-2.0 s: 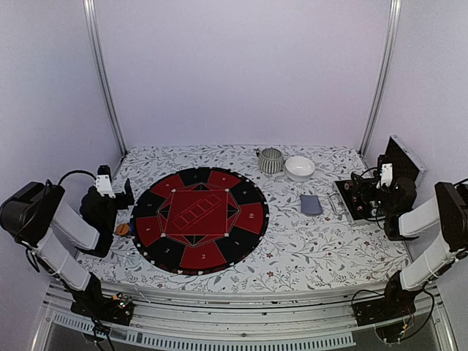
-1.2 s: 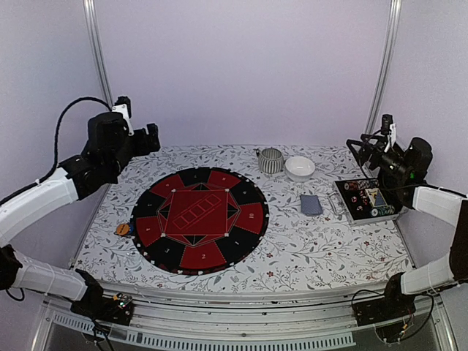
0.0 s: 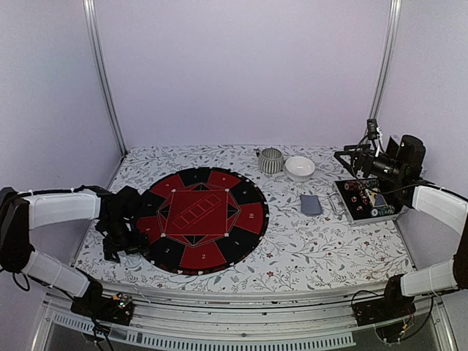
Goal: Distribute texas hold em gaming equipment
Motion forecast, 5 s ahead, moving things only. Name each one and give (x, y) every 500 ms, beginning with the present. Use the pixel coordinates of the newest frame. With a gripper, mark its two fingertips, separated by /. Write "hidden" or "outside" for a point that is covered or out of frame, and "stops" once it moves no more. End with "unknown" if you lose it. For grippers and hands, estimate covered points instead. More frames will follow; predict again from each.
clear dealer button: (131, 260) (131, 260) (131, 260) (131, 260) (129, 246) hidden (237, 242) stops
robot's left gripper: (121, 262)/(148, 255) (123, 268)/(144, 262) (119, 267)/(140, 260) (124, 266)/(139, 259) (122, 254)/(137, 247) (187, 215)/(204, 219) (232, 238)/(244, 249) (226, 229)/(246, 247) (124, 194)/(149, 187) (110, 229)/(135, 220) (115, 229)/(137, 223)

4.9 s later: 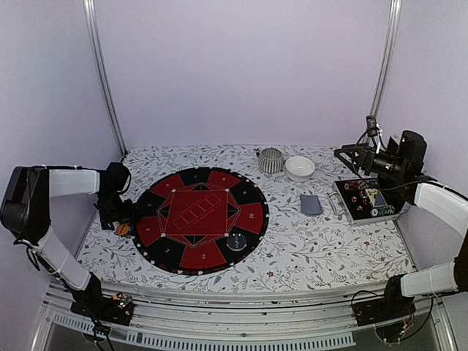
orange big blind button: (122, 229) (122, 229) (125, 228) (127, 226) (129, 225) hidden hidden hidden hidden (209, 206) (214, 194)
robot's left gripper: (115, 229)/(137, 223) (117, 230)/(134, 226) (119, 230)/(132, 227) (120, 230)/(132, 228) (135, 219)/(148, 220) (193, 202)/(203, 211) (204, 203)/(212, 216) (204, 201)/(212, 214) (203, 200)/(211, 213) (187, 178)/(205, 199) (199, 194)/(205, 202)
robot's right gripper: (335, 152)/(342, 148) (335, 154)/(341, 150) (335, 154)/(341, 150) (335, 154)/(341, 150) (335, 154)/(341, 151) (280, 164)/(285, 167) (223, 189)/(226, 195) (207, 200)/(209, 206) (206, 205)/(206, 206) (213, 203)/(213, 203) (218, 192)/(218, 192)

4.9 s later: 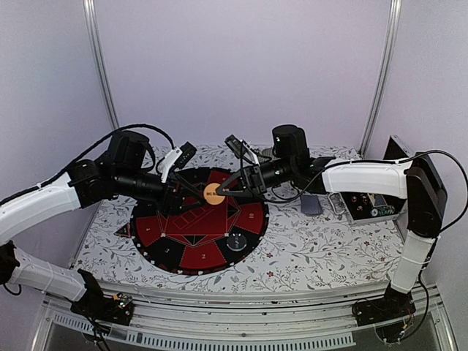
orange big blind button: (214, 194) (215, 196) (215, 196) (212, 195) (210, 187) (208, 181) (209, 183) (211, 187) (215, 191) (216, 194) (214, 197)
robot's left gripper: (197, 193)/(205, 202) (208, 196)/(210, 199) (210, 200)/(211, 200) (207, 198)/(208, 199) (205, 191)/(206, 191) (203, 185)/(203, 185) (203, 187)/(204, 187) (207, 192)/(207, 192) (210, 194)/(210, 194) (212, 200)/(212, 201) (207, 207)/(208, 208)
robot's right gripper: (218, 192)/(218, 192) (218, 195)/(218, 195) (218, 197)/(218, 195) (223, 180)/(228, 173) (236, 173)/(248, 143) (238, 175)/(244, 128) (217, 208)/(216, 165) (212, 200)/(212, 172) (214, 201)/(215, 176) (216, 208)/(217, 184) (231, 190)/(231, 174)

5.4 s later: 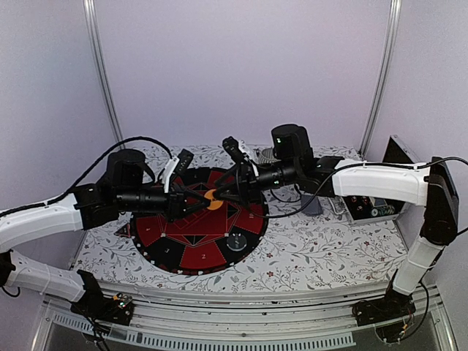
robot's left gripper: (208, 202)/(209, 203) (209, 204)/(210, 205) (196, 204)/(200, 212) (200, 203)/(202, 208) (200, 202)/(203, 209) (200, 205)/(202, 213) (202, 203)/(204, 208) (205, 203)/(206, 206) (205, 198)/(207, 204) (207, 204)/(209, 208) (210, 201)/(211, 203)
robot's right gripper: (214, 195)/(215, 185) (216, 201)/(216, 198) (215, 200)/(215, 198) (216, 201)/(215, 199) (216, 202)/(215, 200) (216, 199)/(216, 197) (217, 199)/(216, 197) (218, 200)/(218, 197) (217, 198)/(216, 196) (216, 200)/(216, 198) (212, 206)/(212, 204)

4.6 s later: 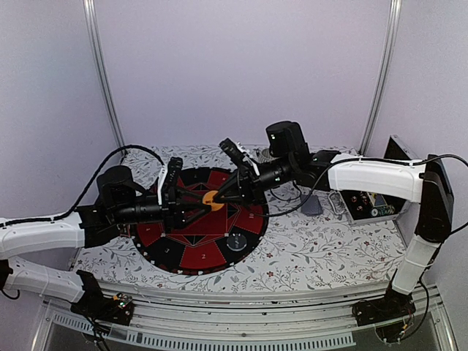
orange big blind button: (213, 200) (212, 207) (209, 217) (204, 245) (178, 230) (158, 225) stops
robot's left gripper: (209, 202)/(211, 208) (210, 202)/(210, 202) (207, 210)/(208, 210) (204, 243)/(204, 243) (182, 227)/(182, 227) (149, 218)/(149, 218) (140, 224)/(150, 216) (147, 207)/(171, 206) (151, 218)/(172, 225) (153, 221)/(169, 227) (155, 223)/(165, 227)
robot's right gripper: (214, 201)/(213, 199) (212, 205)/(212, 204) (217, 200)/(220, 191) (225, 205)/(231, 196) (228, 211)/(234, 202) (229, 212)/(236, 203) (230, 210)/(236, 201) (230, 211)/(236, 201) (233, 214)/(239, 205) stops

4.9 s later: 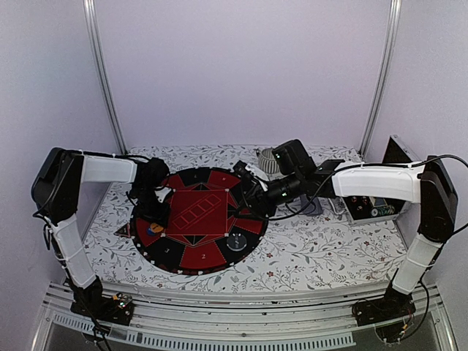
orange big blind button: (156, 227) (156, 225) (171, 205) (187, 184) (192, 178) stops
robot's left gripper: (154, 223)/(165, 227) (154, 222)/(164, 225) (166, 177)/(176, 179) (187, 172)/(197, 174) (188, 175)/(202, 179) (184, 159)/(206, 166) (165, 166)/(190, 172) (151, 163)/(175, 163) (145, 164)/(168, 162) stops
robot's right gripper: (234, 216)/(240, 206) (234, 215)/(240, 206) (236, 209)/(242, 199) (242, 201)/(249, 190) (245, 203)/(253, 192) (257, 191)/(275, 178) (311, 160)/(339, 158) (348, 174)/(359, 175) (350, 181)/(358, 181) (348, 181)/(354, 180) (347, 183)/(352, 182)

